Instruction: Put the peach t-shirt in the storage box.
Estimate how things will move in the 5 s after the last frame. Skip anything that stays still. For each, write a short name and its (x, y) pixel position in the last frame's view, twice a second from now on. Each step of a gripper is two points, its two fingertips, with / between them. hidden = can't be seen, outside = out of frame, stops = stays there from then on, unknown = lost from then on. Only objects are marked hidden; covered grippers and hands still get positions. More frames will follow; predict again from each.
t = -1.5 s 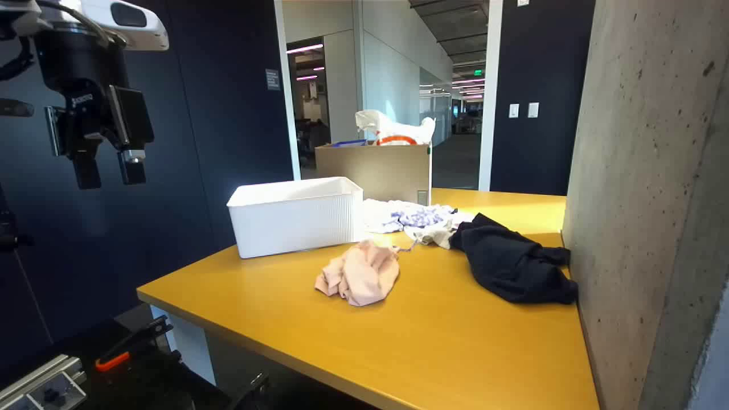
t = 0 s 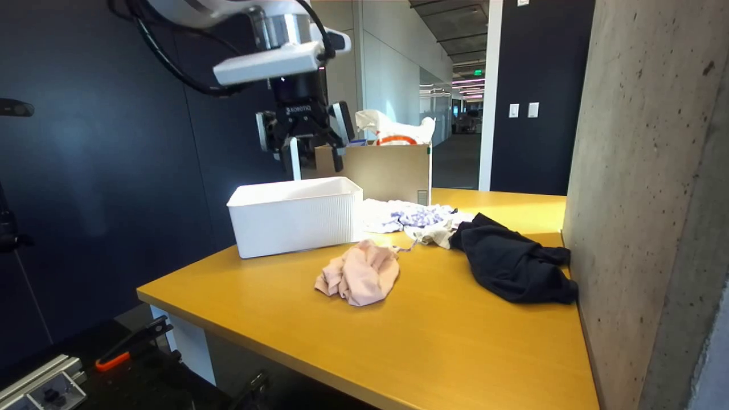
peach t-shirt: (360, 273) (360, 273) (360, 273) (360, 273) (360, 274) (360, 274) (360, 271) (369, 236) (358, 181) (322, 153) (331, 178)
gripper: (338, 170)/(291, 173) (364, 230)/(317, 231) (372, 240)/(324, 239) (391, 237)/(348, 239) (382, 255)/(344, 256) (381, 267)/(354, 268) (370, 263)/(363, 263) (365, 207)/(360, 207) (345, 121)/(340, 123) (318, 87)/(313, 89) (326, 127)/(323, 128)

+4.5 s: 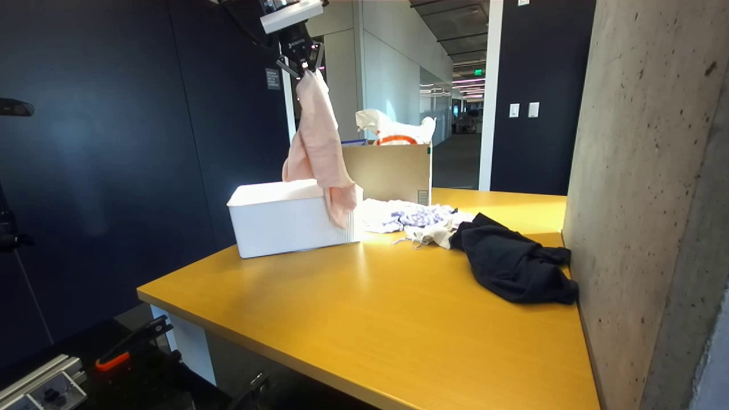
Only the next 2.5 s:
peach t-shirt: (321, 151) (331, 176) (325, 194) (321, 204) (319, 211) (319, 211)
gripper: (318, 86)/(314, 88) (326, 123)/(323, 125) (314, 171)/(310, 172) (313, 176)/(303, 179) (364, 148)/(338, 155) (403, 155)/(368, 157)

